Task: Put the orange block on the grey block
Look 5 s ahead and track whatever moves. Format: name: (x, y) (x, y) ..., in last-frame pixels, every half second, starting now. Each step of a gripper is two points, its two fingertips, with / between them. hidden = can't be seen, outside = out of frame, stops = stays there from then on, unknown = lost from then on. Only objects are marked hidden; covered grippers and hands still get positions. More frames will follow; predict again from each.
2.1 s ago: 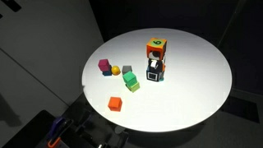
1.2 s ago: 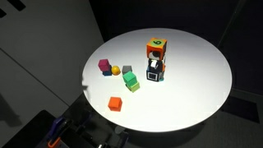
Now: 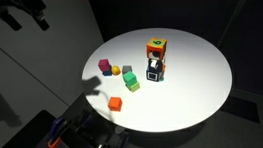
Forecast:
gripper: (46, 31)/(20, 31) (59, 47)/(36, 45) (80, 57)/(59, 53) (96, 60)/(77, 55) (99, 63)/(81, 57) (100, 65)/(81, 59) (106, 81)/(89, 72) (116, 84)/(100, 77) (120, 88)/(105, 81) (120, 97)/(106, 89) (119, 103)/(105, 96)

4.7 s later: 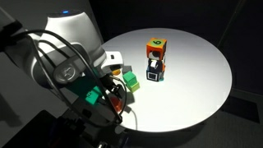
orange block: (115, 104) (115, 104) (115, 104) (115, 104) (116, 104) (118, 104) (118, 101) (116, 89) (115, 77) (116, 66) (118, 62)
gripper: (120, 99)/(106, 92) (120, 103)/(106, 96) (123, 103)/(109, 96) (122, 104)/(108, 98) (120, 105)/(110, 100) (121, 104)/(113, 100) (122, 99)/(114, 96) (120, 89)/(111, 86) (119, 75)/(111, 73) (121, 63)/(112, 62) (123, 60)/(115, 58)

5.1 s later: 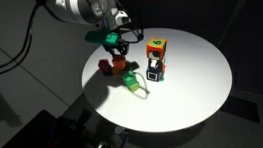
orange block: (119, 62) (121, 63) (123, 63) (124, 63) (125, 64) stops
gripper: (123, 60)/(115, 58) (125, 60)/(117, 59) (126, 61)/(119, 59) (128, 61)/(121, 60) (129, 61)/(121, 60) (129, 63)/(122, 62) (132, 62)/(119, 60) (133, 60)/(120, 58) (134, 56)/(121, 53) (131, 55)/(117, 52) (128, 57)/(113, 54)

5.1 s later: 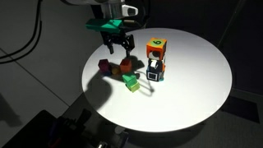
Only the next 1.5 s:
gripper: (128, 57)/(113, 54) (125, 59)/(110, 55) (120, 59)/(104, 55) (117, 55)/(99, 51)

